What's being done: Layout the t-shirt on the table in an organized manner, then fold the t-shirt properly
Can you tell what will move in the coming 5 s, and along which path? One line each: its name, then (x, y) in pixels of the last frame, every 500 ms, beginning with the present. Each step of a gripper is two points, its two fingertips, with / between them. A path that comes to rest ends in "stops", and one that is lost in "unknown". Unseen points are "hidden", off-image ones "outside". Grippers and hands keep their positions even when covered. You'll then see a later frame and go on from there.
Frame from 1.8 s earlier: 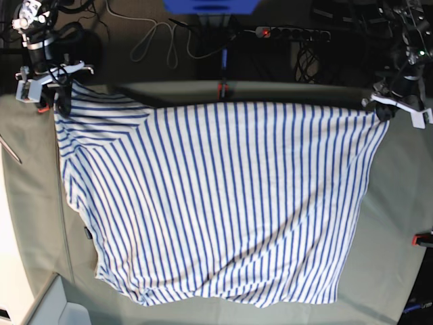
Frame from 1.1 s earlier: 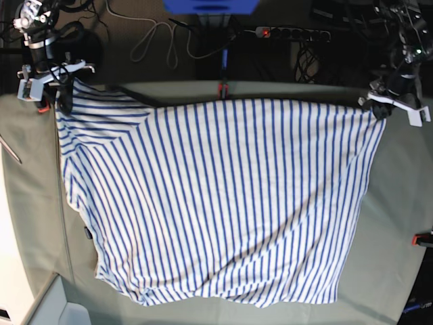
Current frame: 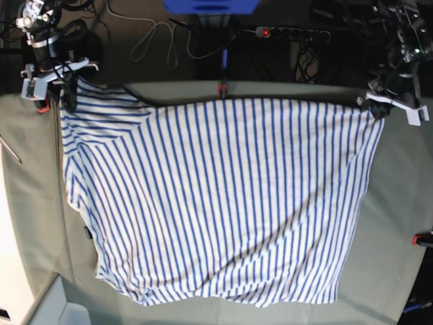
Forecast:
robot's left gripper: (379, 114)/(378, 114) (376, 112)/(374, 113) (373, 106)/(372, 107) (363, 107)/(361, 108) stops
robot's right gripper: (74, 109)/(72, 109) (74, 109)/(72, 109) (77, 102)/(76, 102) (77, 102)/(76, 102) (77, 100)/(76, 100) (78, 100)/(77, 100) (89, 101)/(88, 101) (88, 105)/(87, 105) (88, 105)/(87, 105) (87, 108)/(85, 108) (81, 106)/(80, 106)

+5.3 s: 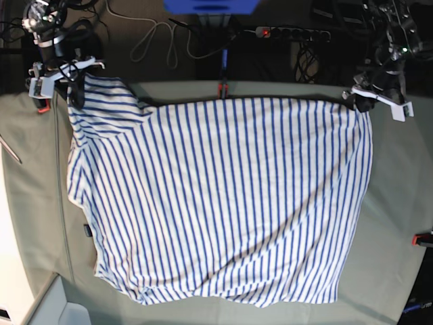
blue and white striped t-shirt: (219, 192) (219, 192) (218, 191) (218, 191) (217, 191) (216, 192) (213, 196) (216, 207) (220, 222) (216, 219) (212, 194)
robot's left gripper: (363, 107)/(362, 108) (363, 104)/(362, 105) (362, 103)/(361, 103) (359, 100)/(358, 101) (353, 97)/(351, 98) (368, 111)/(367, 112) (381, 132)/(380, 132) (381, 154)/(379, 154) (380, 183)/(378, 184) (393, 179)/(391, 180) (395, 128)/(393, 128)
robot's right gripper: (81, 106)/(80, 106) (82, 105)/(81, 105) (83, 103)/(82, 103) (83, 102)/(82, 102) (83, 101)/(82, 101) (75, 104)/(73, 104) (62, 130)/(60, 130) (71, 149)/(69, 149) (72, 187)/(71, 187) (64, 170)/(63, 170) (50, 122)/(49, 122)

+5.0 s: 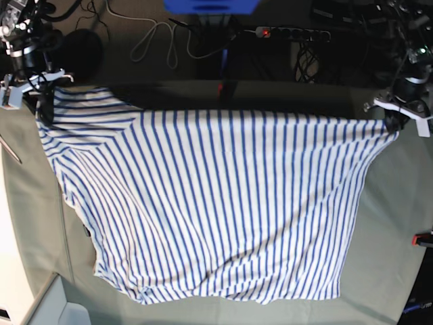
blue and white striped t-shirt: (212, 194) (214, 177) (213, 186) (215, 203) (217, 212) (219, 215) stops
robot's left gripper: (395, 128)/(393, 128) (400, 109)/(398, 109) (402, 130)/(400, 131) (392, 163)/(390, 164) (377, 184)/(375, 185) (381, 208)/(379, 209) (373, 215)/(372, 216) (378, 210)/(365, 216) (379, 187)/(356, 197) (392, 169)/(371, 182) (384, 157)/(364, 170)
robot's right gripper: (50, 122)/(49, 122) (53, 98)/(52, 98) (48, 119)/(47, 118) (55, 153)/(54, 153) (70, 192)/(69, 192) (79, 214)/(78, 214) (82, 214)/(81, 214) (88, 211)/(74, 211) (77, 205)/(61, 205) (83, 189)/(67, 190) (74, 186)/(57, 186)

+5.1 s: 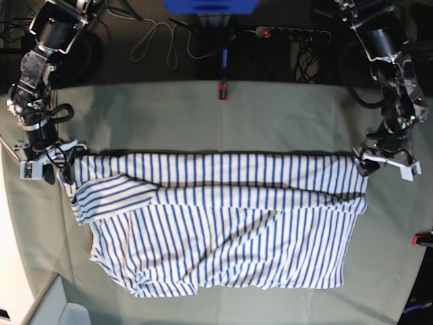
blue and white striped t-shirt: (219, 217) (219, 217) (219, 217) (219, 217) (217, 207) (216, 195) (214, 185) (210, 172) (212, 163) stops
robot's left gripper: (383, 159)/(363, 171) (367, 167)/(347, 179) (356, 171)/(355, 172) (357, 168)/(355, 169) (359, 158)/(357, 159) (387, 132)/(385, 132) (393, 151)/(390, 152) (382, 116)/(380, 116) (375, 108)/(373, 109) (395, 103)/(374, 106) (392, 197)/(365, 205)
robot's right gripper: (73, 182)/(57, 182) (74, 176)/(58, 176) (79, 176)/(64, 175) (77, 173)/(62, 172) (75, 163)/(72, 162) (57, 131)/(54, 131) (46, 153)/(43, 153) (46, 114)/(44, 114) (51, 108)/(46, 108) (36, 120)/(19, 119) (69, 185)/(50, 185)

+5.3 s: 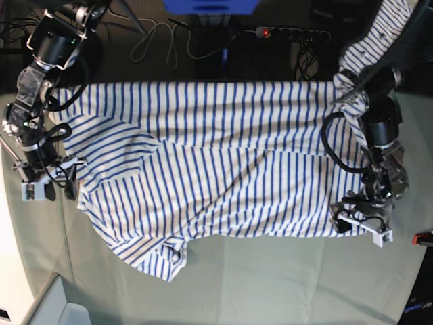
robot's left gripper: (365, 215)/(339, 225) (365, 214)/(342, 228) (362, 210)/(337, 222) (362, 208)/(343, 217) (353, 210)/(352, 211) (353, 209)/(351, 210) (353, 207)/(352, 208) (354, 207)/(353, 208) (365, 202)/(363, 202) (372, 194)/(350, 204) (367, 200)/(342, 214)
robot's right gripper: (74, 196)/(57, 197) (74, 186)/(57, 186) (77, 194)/(59, 194) (89, 214)/(73, 213) (106, 208)/(90, 208) (104, 208)/(87, 208) (106, 206)/(89, 206) (92, 202)/(90, 203) (86, 194)/(84, 194) (87, 198)/(85, 198) (89, 201)/(87, 201)

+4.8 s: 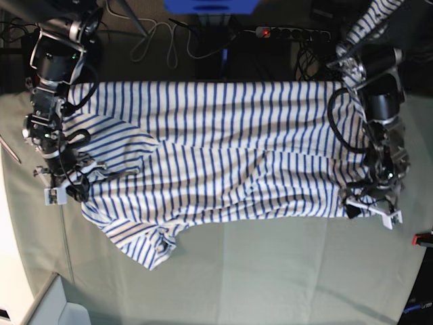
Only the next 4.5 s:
blue and white striped t-shirt: (212, 155) (212, 155) (213, 155) (213, 146) (212, 133) (213, 127) stops
robot's left gripper: (376, 198)/(350, 211) (359, 202)/(355, 205) (364, 204)/(362, 205) (376, 193)/(374, 194) (388, 157)/(387, 158) (391, 139)/(389, 140) (385, 137)/(384, 138) (389, 133)/(380, 140) (388, 135)/(382, 139) (388, 138)/(382, 143)
robot's right gripper: (87, 199)/(85, 199) (89, 200)/(87, 200) (86, 200)/(84, 200) (78, 190)/(76, 190) (64, 151)/(62, 151) (65, 140)/(64, 140) (74, 129)/(72, 129) (52, 139)/(31, 138) (119, 179)/(99, 186) (126, 186)/(107, 190)

